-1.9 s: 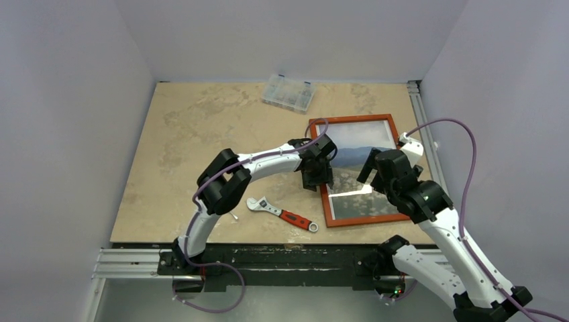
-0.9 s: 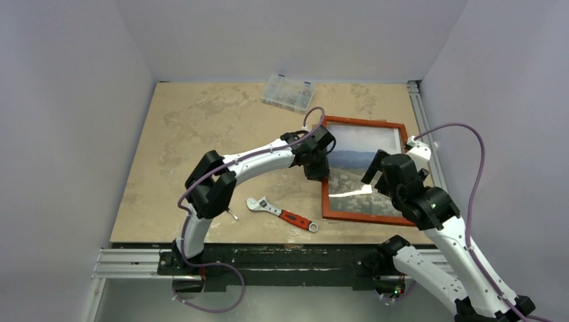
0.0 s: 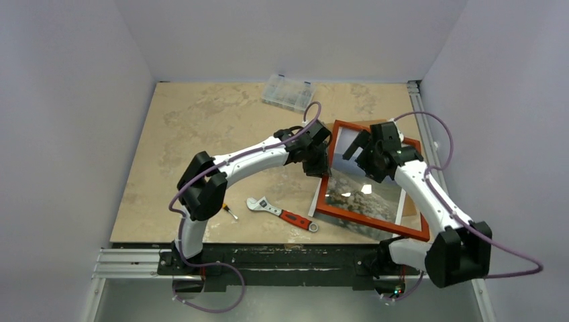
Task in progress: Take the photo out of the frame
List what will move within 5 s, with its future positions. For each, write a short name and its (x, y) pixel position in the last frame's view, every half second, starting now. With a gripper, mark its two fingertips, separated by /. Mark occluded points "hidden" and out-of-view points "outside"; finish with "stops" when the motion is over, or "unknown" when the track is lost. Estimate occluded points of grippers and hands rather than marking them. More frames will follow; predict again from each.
red-brown wooden picture frame: (374, 176) (374, 176) (373, 176) (364, 168) (348, 156) (296, 124) (242, 120) (210, 117) (213, 122) (218, 131) (219, 133)
robot's left gripper: (325, 175)/(330, 175) (325, 176)/(330, 175) (324, 177)/(329, 177) (330, 175)/(336, 174) (319, 158)/(322, 156) (265, 121)/(267, 119) (197, 111)/(197, 108) (199, 134)/(199, 131) (199, 153)/(201, 144) (200, 171)/(209, 150) (274, 144)/(290, 138)
robot's right gripper: (344, 157)/(364, 173) (323, 150)/(335, 161) (326, 151)/(328, 153) (327, 137)/(329, 139) (328, 111)/(347, 117) (354, 104)/(376, 111) (356, 119)/(378, 125) (359, 139)/(381, 144) (370, 147)/(394, 157) (399, 155)/(419, 171) (401, 162)/(418, 179)

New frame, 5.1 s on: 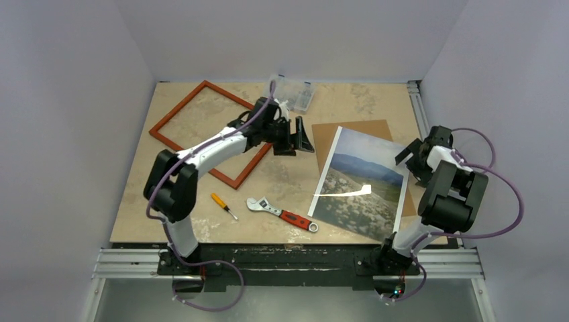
robot's left gripper: (296, 154)/(312, 150) (302, 173)/(318, 171) (311, 187)/(325, 182) (321, 195)/(336, 189) (325, 196)/(339, 190) (308, 187)/(323, 181) (314, 198)/(324, 193) (326, 211)/(335, 207) (325, 216)/(334, 213) (328, 216)/(335, 213) (332, 212)/(339, 209)
robot's right gripper: (399, 164)/(415, 181) (392, 149)/(409, 164) (376, 132)/(395, 143) (377, 137)/(397, 147) (371, 128)/(390, 138) (385, 136)/(407, 145) (349, 178)/(367, 186) (344, 186)/(355, 193) stops

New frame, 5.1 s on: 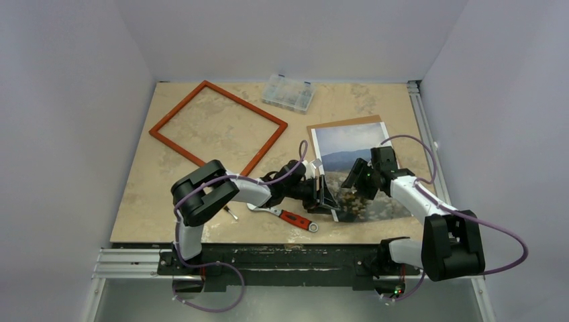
landscape photo: (360, 172) (360, 172) (359, 173) (359, 173) (359, 173) (359, 173) (359, 173) (358, 174) (350, 179) stops
robot's left gripper: (332, 212)/(339, 209) (332, 214)/(333, 213) (332, 213)/(332, 213) (329, 213)/(334, 211) (326, 216)/(329, 215) (331, 216)/(333, 215) (333, 215)/(333, 215) (334, 207)/(334, 207) (317, 212)/(317, 212) (311, 212)/(315, 211) (306, 211)/(316, 208)
robot's right gripper: (343, 186)/(354, 192) (341, 187)/(357, 195) (349, 195)/(365, 205) (352, 203)/(357, 206) (351, 200)/(357, 204) (351, 200)/(357, 204) (351, 200)/(359, 205) (350, 192)/(363, 199) (350, 193)/(364, 200) (347, 193)/(361, 199) (345, 195)/(358, 201)

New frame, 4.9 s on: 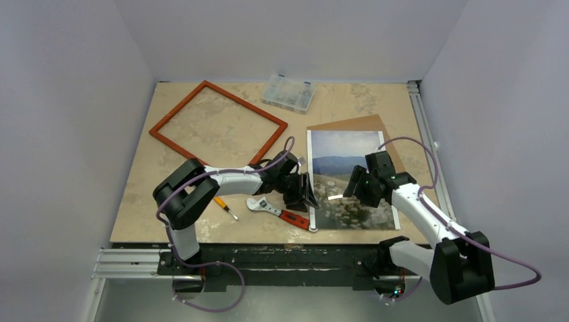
landscape photo: (350, 179) (350, 179) (350, 179) (349, 179) (345, 180) (342, 181) (331, 170) (307, 130) (333, 77) (370, 164) (354, 167)
robot's left gripper: (308, 210)/(317, 207) (312, 207)/(322, 203) (320, 203)/(323, 201) (319, 197)/(319, 197) (316, 197)/(316, 197) (316, 197)/(316, 197) (302, 179)/(302, 179) (290, 122)/(290, 122) (337, 59)/(337, 59) (328, 149)/(328, 149) (317, 166)/(317, 166)
robot's right gripper: (345, 195)/(358, 201) (344, 195)/(357, 201) (344, 196)/(357, 202) (344, 194)/(361, 202) (349, 178)/(371, 189) (373, 170)/(392, 184) (374, 163)/(393, 176) (372, 162)/(392, 175) (391, 125)/(412, 141) (408, 113)/(430, 132) (395, 140)/(416, 157)

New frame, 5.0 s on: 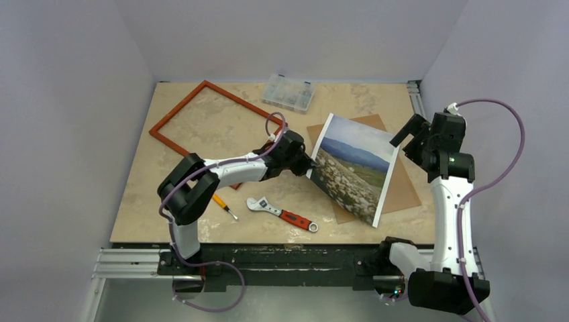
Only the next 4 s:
robot's left gripper: (317, 166)/(317, 166) (310, 161)/(310, 161) (326, 172)/(326, 172) (339, 181)/(339, 181) (335, 195)/(350, 178) (324, 200)/(344, 185) (271, 127)/(293, 124) (196, 86)/(228, 95) (179, 88)/(212, 96)
robot's right gripper: (394, 140)/(416, 157) (390, 145)/(412, 161) (389, 150)/(412, 165) (389, 153)/(412, 167) (389, 155)/(412, 169) (380, 158)/(404, 170) (382, 140)/(408, 149) (416, 127)/(452, 129) (437, 137)/(476, 142)

